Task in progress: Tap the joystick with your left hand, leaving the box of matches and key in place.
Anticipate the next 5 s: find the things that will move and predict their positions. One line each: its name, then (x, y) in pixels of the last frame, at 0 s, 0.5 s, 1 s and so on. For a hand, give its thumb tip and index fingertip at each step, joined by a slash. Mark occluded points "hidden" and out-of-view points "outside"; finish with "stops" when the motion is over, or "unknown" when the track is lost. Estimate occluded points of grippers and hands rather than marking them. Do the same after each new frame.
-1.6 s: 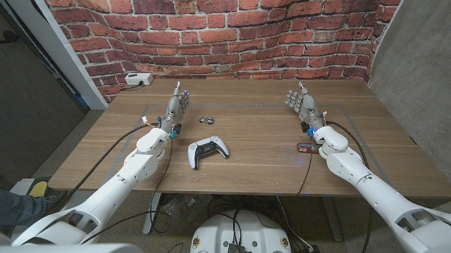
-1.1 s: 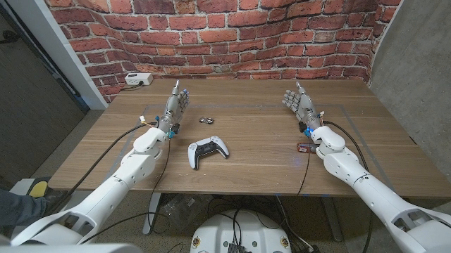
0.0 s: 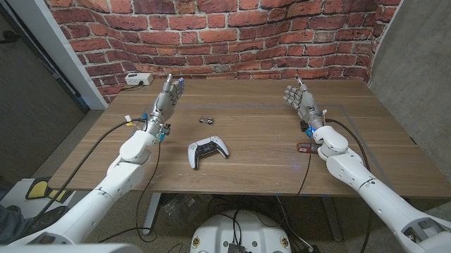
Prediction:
left robot hand: (171, 74)/(182, 79) (167, 82)/(177, 82) (163, 89)/(172, 85) (159, 96)/(167, 87) (167, 106)/(172, 93) (180, 119)/(180, 99) (191, 129)/(190, 105) (201, 138)/(200, 112) (206, 145)/(208, 119) (208, 148)/(209, 124) (210, 151)/(208, 129)

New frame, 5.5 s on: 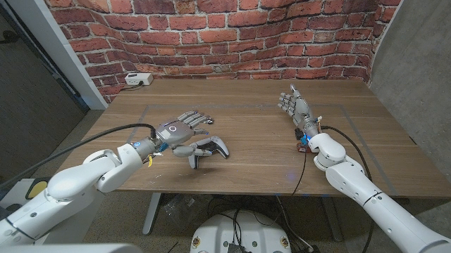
left robot hand: (211, 154)/(208, 133) (211, 155)/(206, 136) (212, 157)/(207, 138) (214, 157)/(210, 140) (215, 157)/(211, 139) (216, 157)/(212, 139) stops

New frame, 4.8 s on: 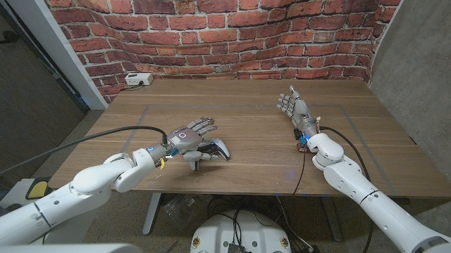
left robot hand: (218, 157)/(213, 143) (219, 156)/(214, 142) (221, 156)/(215, 142) (220, 156)/(214, 142) (219, 153)/(213, 140) (217, 147)/(212, 134) (215, 138)/(211, 120) (212, 124)/(207, 105) (206, 108)/(201, 94) (200, 94)/(198, 89) (194, 85)/(198, 87)
right robot hand: (291, 86)/(280, 95) (290, 86)/(280, 96) (290, 86)/(280, 96) (291, 84)/(280, 93) (291, 83)/(280, 92) (291, 82)/(281, 91) (292, 81)/(282, 90) (293, 82)/(282, 90) (295, 83)/(284, 90) (298, 83)/(286, 90) (300, 82)/(288, 89)

